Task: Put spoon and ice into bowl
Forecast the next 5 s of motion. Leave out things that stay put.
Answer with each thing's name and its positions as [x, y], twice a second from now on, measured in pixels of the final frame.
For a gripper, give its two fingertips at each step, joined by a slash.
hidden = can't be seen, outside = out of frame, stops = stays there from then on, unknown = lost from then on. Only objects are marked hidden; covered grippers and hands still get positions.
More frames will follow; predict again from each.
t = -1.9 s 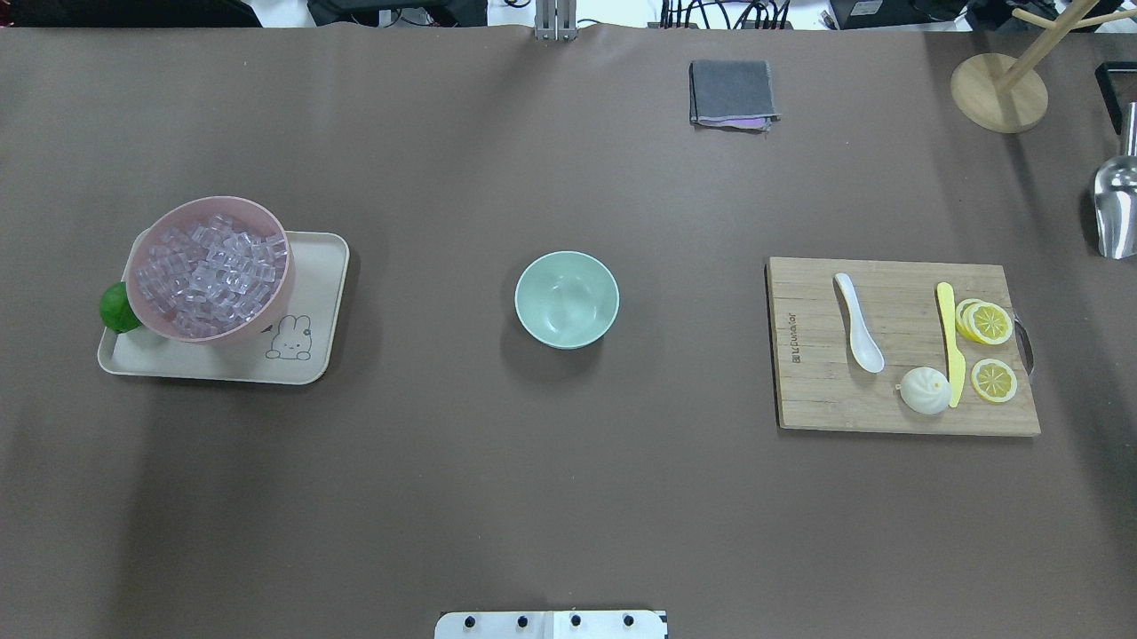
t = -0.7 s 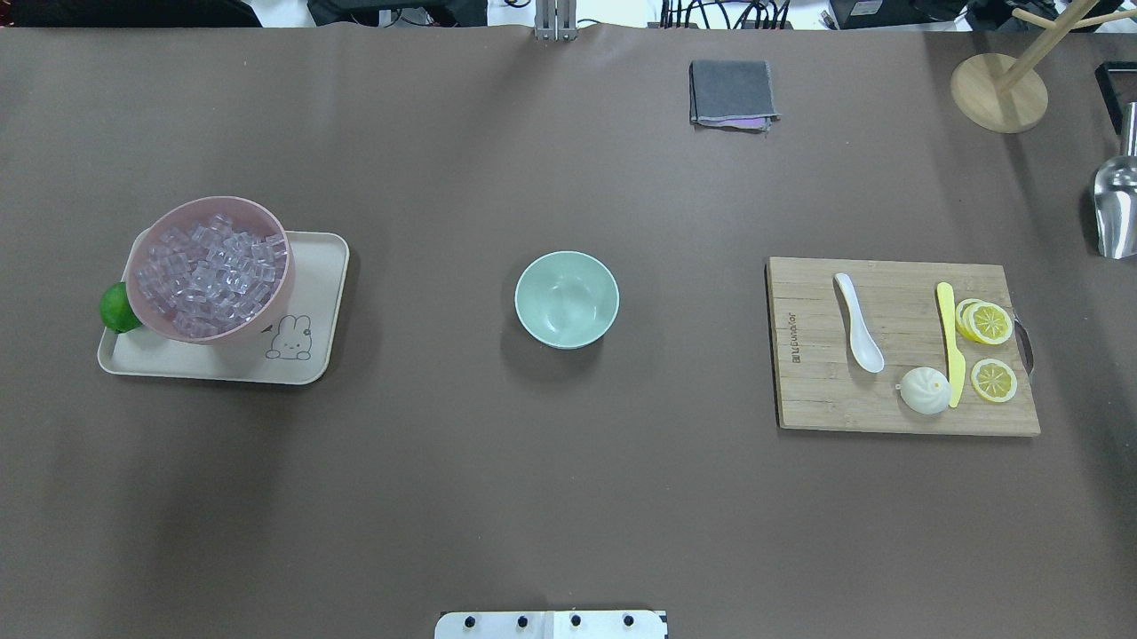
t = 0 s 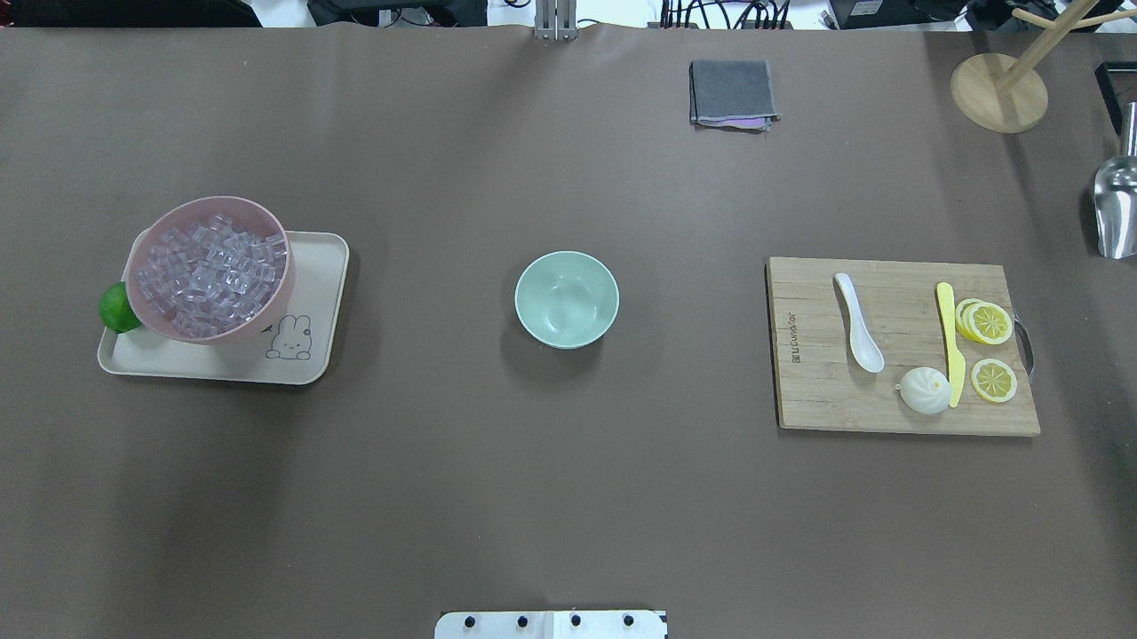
white ceramic spoon: [862, 327] [862, 327] [862, 327] [862, 327] [862, 327] [862, 327] [860, 327] [857, 328] [811, 311] [690, 273] [605, 264]
robot's left gripper: outside outside outside outside outside outside outside outside [15, 204]/[77, 199] [107, 213]/[166, 210] [157, 250]/[209, 252]
robot's right gripper: outside outside outside [1037, 248]/[1097, 239] [888, 263]/[950, 257] [825, 303]/[882, 295] [826, 315]/[877, 308] [840, 314]/[854, 312] [803, 293]/[814, 292] [679, 249]/[691, 251] [592, 238]/[603, 242]

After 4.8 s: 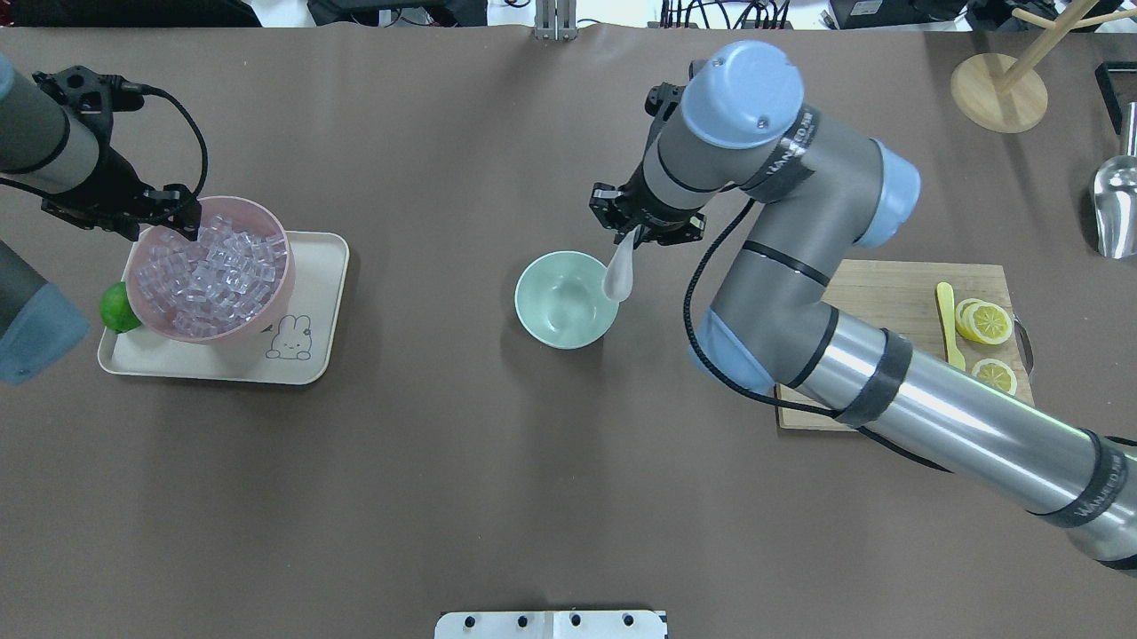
white ceramic spoon: [624, 261] [574, 271] [568, 279] [567, 287] [567, 288] [567, 288] [567, 288] [567, 288] [567, 288] [572, 289] [579, 291]
clear ice cube: [231, 286] [231, 286] [231, 286] [231, 286] [211, 278] [208, 275] [265, 268] [385, 256] [492, 254] [540, 287] [549, 318]
robot's left gripper: [141, 235]/[196, 237] [176, 271]/[227, 274] [189, 283]/[238, 287] [190, 286]/[234, 291] [186, 279]/[219, 283] [188, 275]/[207, 278] [215, 257]/[233, 260] [328, 234]/[348, 234] [492, 260]/[510, 259] [530, 282]/[560, 280] [419, 259]/[485, 256]
robot's right gripper: [614, 238]/[626, 241] [575, 245]/[587, 249] [567, 246]/[580, 250] [538, 230]/[593, 250] [543, 230]/[607, 253] [564, 240]/[629, 263] [683, 233]/[753, 251] [867, 227]/[944, 231] [998, 236]/[1077, 229] [1055, 259]/[1133, 249] [1075, 255]/outside

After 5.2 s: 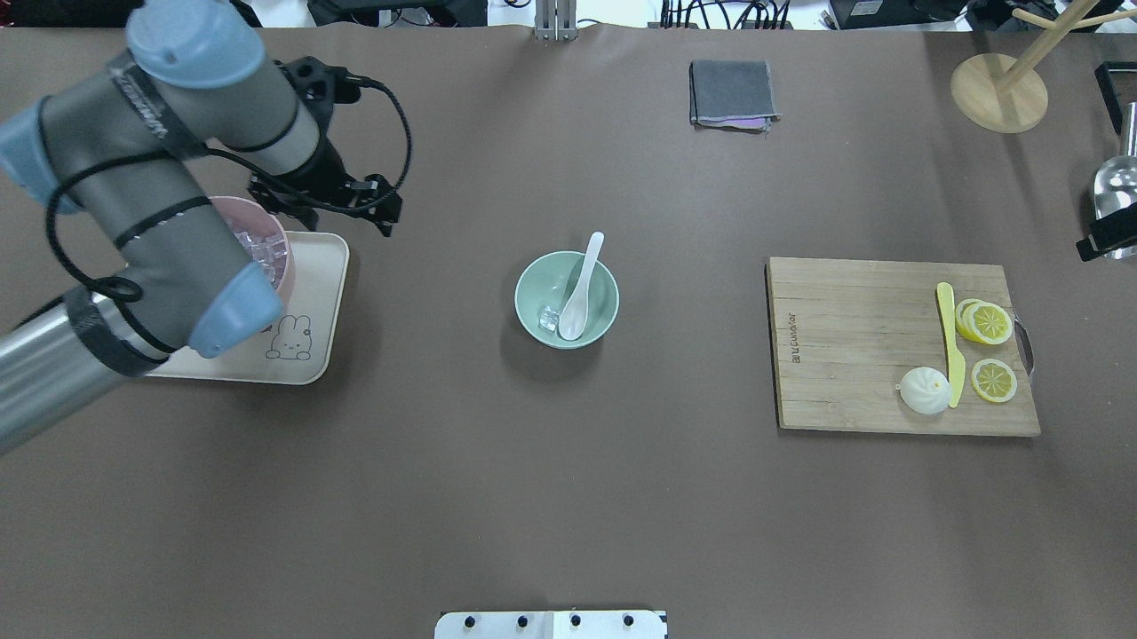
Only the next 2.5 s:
robot's left gripper: [329, 230]/[396, 235] [76, 180]/[143, 203] outside outside outside outside
robot's right gripper: [1085, 252]/outside [1122, 248]/outside outside outside stops

